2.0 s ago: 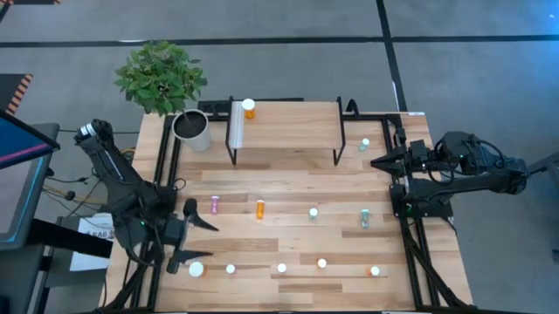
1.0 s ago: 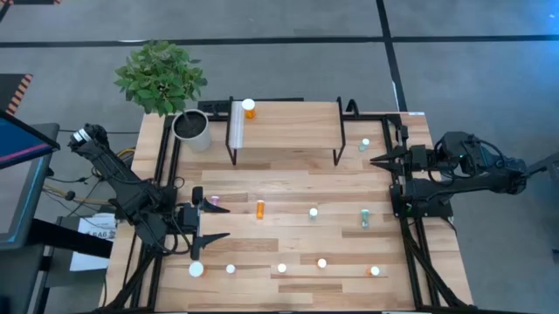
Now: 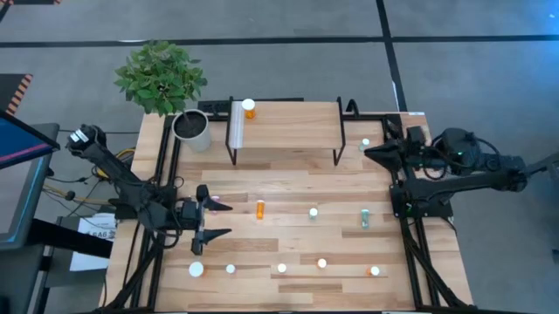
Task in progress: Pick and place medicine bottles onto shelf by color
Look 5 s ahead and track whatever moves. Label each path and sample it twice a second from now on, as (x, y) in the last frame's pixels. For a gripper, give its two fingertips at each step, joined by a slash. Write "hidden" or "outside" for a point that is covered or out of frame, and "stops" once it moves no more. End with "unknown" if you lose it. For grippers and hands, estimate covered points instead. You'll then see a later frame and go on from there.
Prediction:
robot's right gripper: (363, 155)/(362, 153) (343, 178)/(344, 175) (359, 167)/(361, 165) (367, 152)/(373, 149) (366, 144)/(373, 142) (366, 145)/(371, 143) (362, 138)/(367, 136) (364, 142)/(369, 140) stops

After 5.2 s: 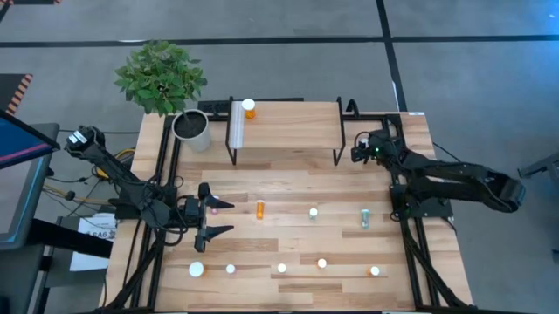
small green pill bottle with white cap: (363, 145) (363, 145) (363, 144) (364, 142) (363, 126) (346, 109) (311, 100) (284, 100) (277, 104) stops
robot's left gripper: (235, 207)/(234, 226) (235, 207)/(234, 226) (235, 207)/(234, 226) (235, 207)/(234, 226) (235, 207)/(234, 226) (235, 207)/(234, 226) (235, 204)/(235, 223) (236, 190)/(237, 209) stops
robot's right gripper: (358, 142)/(369, 139) (359, 143)/(370, 140) (361, 141)/(366, 140) (360, 137)/(367, 135) (360, 123)/(367, 122) (349, 105)/(355, 103) (307, 95)/(313, 90) (277, 98)/(282, 93) (272, 105)/(277, 100) stops

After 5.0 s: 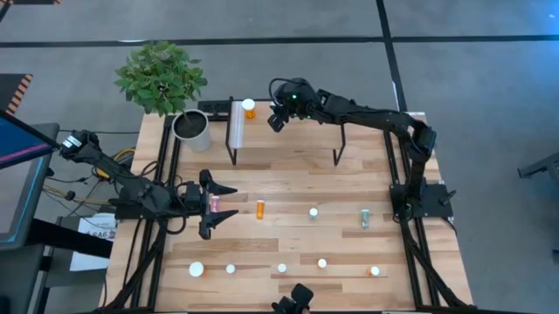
robot's left gripper: (238, 192)/(239, 211) (238, 192)/(239, 211) (238, 192)/(239, 211) (238, 192)/(239, 211) (238, 193)/(239, 212) (238, 203)/(237, 221) (223, 218)/(222, 235) (207, 257)/(205, 276) (195, 256)/(195, 275) stops
robot's right gripper: (270, 107)/(275, 102) (269, 110)/(274, 104) (271, 106)/(276, 100) (270, 106)/(276, 100) (277, 106)/(283, 99) (295, 134)/(301, 125) (310, 184)/(314, 174) (307, 200)/(310, 188) (307, 199)/(310, 188) (305, 199)/(309, 188) (304, 196)/(307, 186)

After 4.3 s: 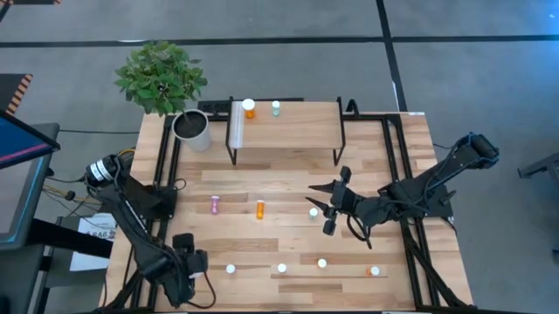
large orange pill bottle with white cap: (197, 270) hidden hidden (223, 259) (223, 259) (223, 259) (225, 255) (237, 240) (249, 224) (251, 208) (257, 197)
robot's left gripper: (195, 259)/(195, 277) (194, 258)/(194, 276) (198, 260)/(197, 270) (208, 250)/(208, 260) (217, 247)/(217, 265) (220, 249)/(220, 266) (220, 251)/(220, 261) (225, 229)/(226, 240) (246, 217)/(247, 229) (254, 206)/(254, 218) (260, 197)/(260, 209)
robot's right gripper: (306, 198)/(310, 188) (304, 196)/(307, 185) (304, 196)/(307, 186) (304, 196)/(307, 186) (304, 196)/(307, 186) (304, 196)/(307, 186) (304, 196)/(307, 186) (303, 197)/(307, 187) (289, 215)/(289, 204) (285, 203)/(284, 195) (278, 208)/(276, 194)

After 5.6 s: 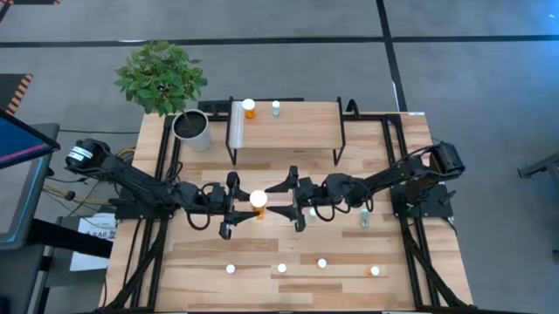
robot's left gripper: (261, 201)/(260, 212) (261, 201)/(260, 212) (261, 202)/(260, 213) (262, 200)/(260, 214) (262, 196)/(261, 213) (254, 194)/(254, 213) (250, 195)/(250, 215) (253, 187)/(254, 210) (258, 187)/(259, 211) (266, 192)/(267, 217) (266, 192)/(267, 217)
robot's right gripper: (267, 208)/(265, 191) (263, 211)/(261, 194) (256, 214)/(255, 197) (256, 211)/(255, 199) (256, 211)/(255, 199) (256, 212)/(255, 200) (258, 215)/(257, 203) stops

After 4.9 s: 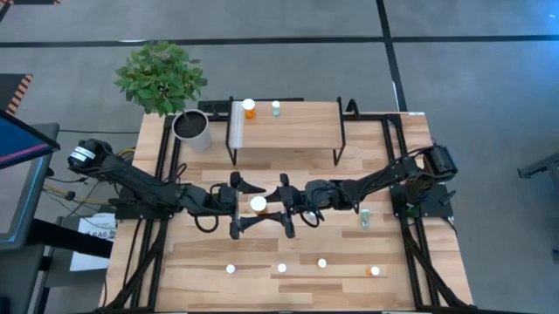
large orange pill bottle with white cap: (259, 206) (259, 206) (259, 206) (259, 206) (257, 200) (251, 177) (242, 134) (245, 129) (247, 127) stops
robot's left gripper: (266, 192)/(267, 217) (265, 194)/(265, 214) (265, 196)/(265, 212) (265, 198)/(265, 210) (264, 196)/(264, 209) (249, 160)/(256, 170) (243, 124)/(252, 131) (247, 119)/(256, 125) (247, 118)/(256, 123) (245, 119)/(257, 125) (247, 117)/(260, 125)
robot's right gripper: (258, 216)/(258, 203) (259, 216)/(258, 204) (259, 216)/(258, 204) (259, 216)/(258, 203) (261, 218)/(261, 202) (275, 203)/(278, 187) stops

